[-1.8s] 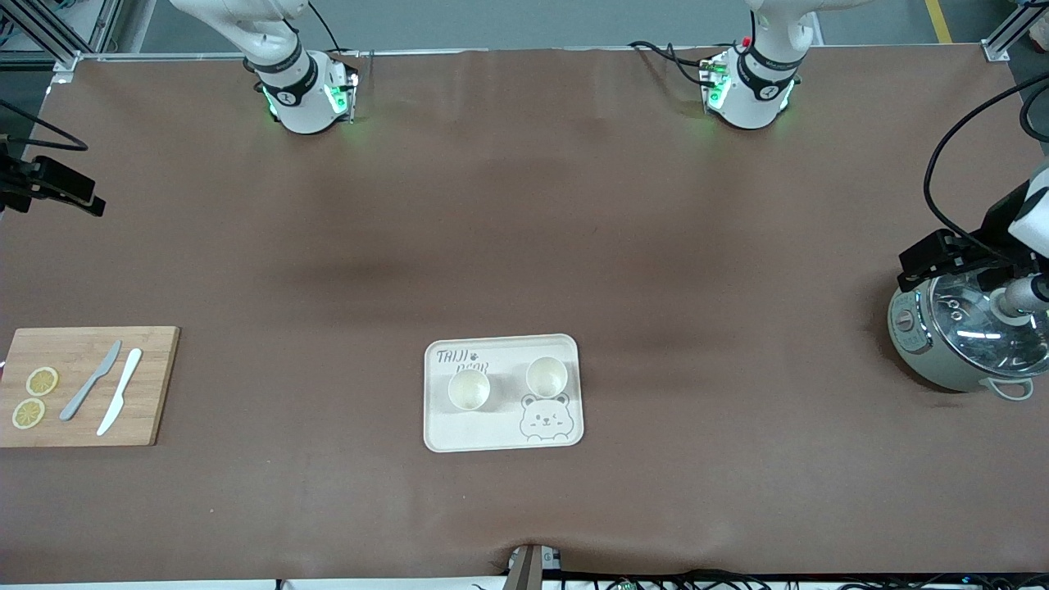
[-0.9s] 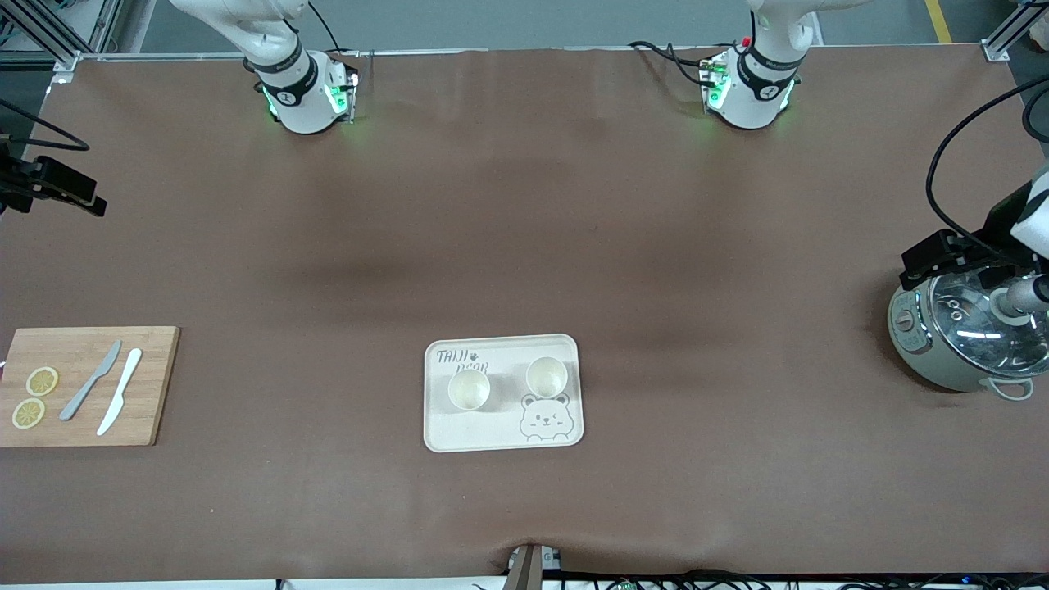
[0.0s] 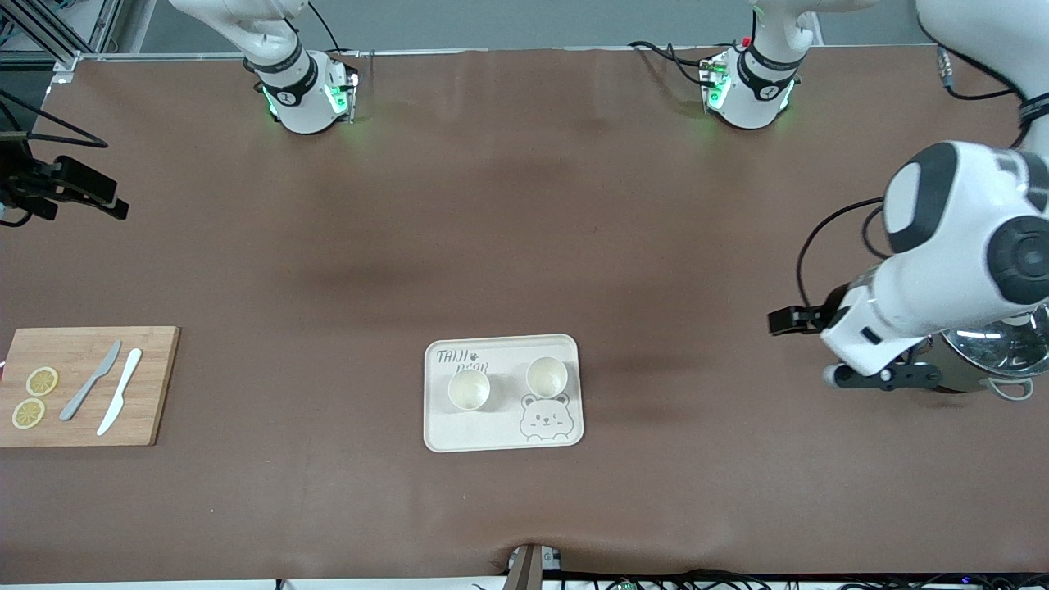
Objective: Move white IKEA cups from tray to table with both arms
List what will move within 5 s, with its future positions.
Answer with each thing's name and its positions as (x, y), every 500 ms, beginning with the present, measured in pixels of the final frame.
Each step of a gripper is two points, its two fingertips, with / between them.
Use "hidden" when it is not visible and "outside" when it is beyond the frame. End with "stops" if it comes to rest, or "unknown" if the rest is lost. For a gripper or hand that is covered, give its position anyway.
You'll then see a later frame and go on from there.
white cup: (546, 377) (546, 377) (546, 377) (546, 377) (546, 377) (546, 377) (547, 377) (548, 378) (576, 392) (623, 408) (676, 421)
robot's left gripper: (775, 330)/(833, 329) (690, 363)/(740, 348) (617, 377)/(662, 358) (573, 379)/(615, 360) (552, 378)/(592, 359) (546, 372)/(584, 354) (559, 370)/(569, 365) (563, 371)/(564, 370) (590, 384)/(591, 383) (638, 401)/(639, 400) (691, 413)/(692, 412)
robot's right gripper: (61, 216)/(126, 214) (126, 236)/(191, 234) (233, 305)/(290, 311) (308, 355)/(359, 362) (348, 386)/(395, 395) (390, 390)/(435, 399) (416, 393)/(459, 400) (428, 395)/(469, 401) (430, 399)/(462, 405) (447, 405)/(451, 405) (447, 405)/(451, 405)

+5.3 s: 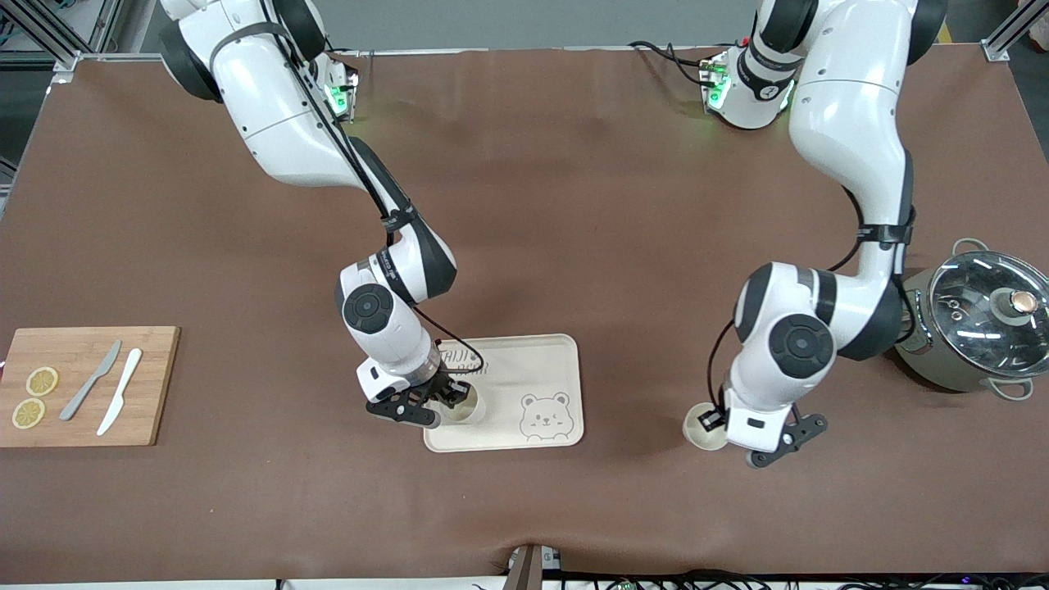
white cup: (456, 400) (455, 383) (390, 370) (291, 375) (267, 386) (264, 399) (277, 409) stops
white cup: (706, 426) (764, 429) (810, 424) (819, 416) stops
robot's left gripper: (721, 417)/(722, 417) (781, 422)/(782, 422) (831, 419)/(832, 418) (840, 412)/(842, 412) (828, 415)/(854, 409) (839, 424)/(887, 415) (877, 406)/(933, 400) (918, 358)/(982, 354) (946, 308)/(1017, 305) (964, 279)/(1038, 276) (957, 276)/(1031, 274)
robot's right gripper: (448, 405)/(451, 405) (444, 387)/(447, 387) (371, 367)/(375, 367) (273, 377)/(277, 377) (224, 386)/(228, 385) (248, 406)/(252, 405) (261, 419)/(265, 418) (269, 425)/(272, 424) (260, 427)/(280, 422) (245, 427)/(289, 417) (212, 401)/(261, 389)

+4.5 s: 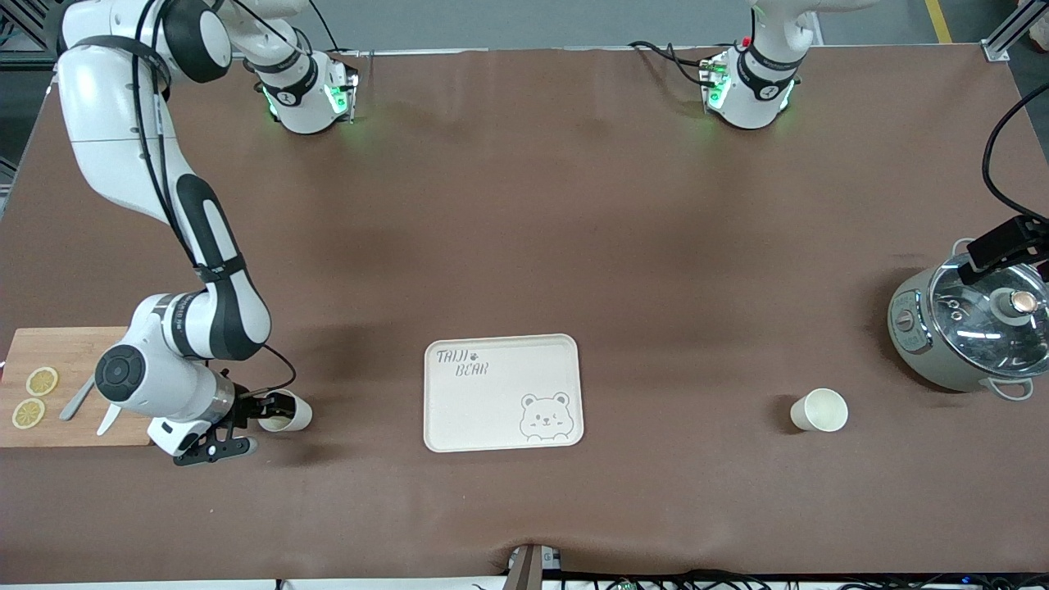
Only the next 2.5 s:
robot's right gripper: (245, 428)/(289, 418) (215, 404)/(263, 392) (140, 315)/(197, 308) (20, 251)/(84, 256) (55, 288)/(115, 290) (67, 284)/(132, 283)

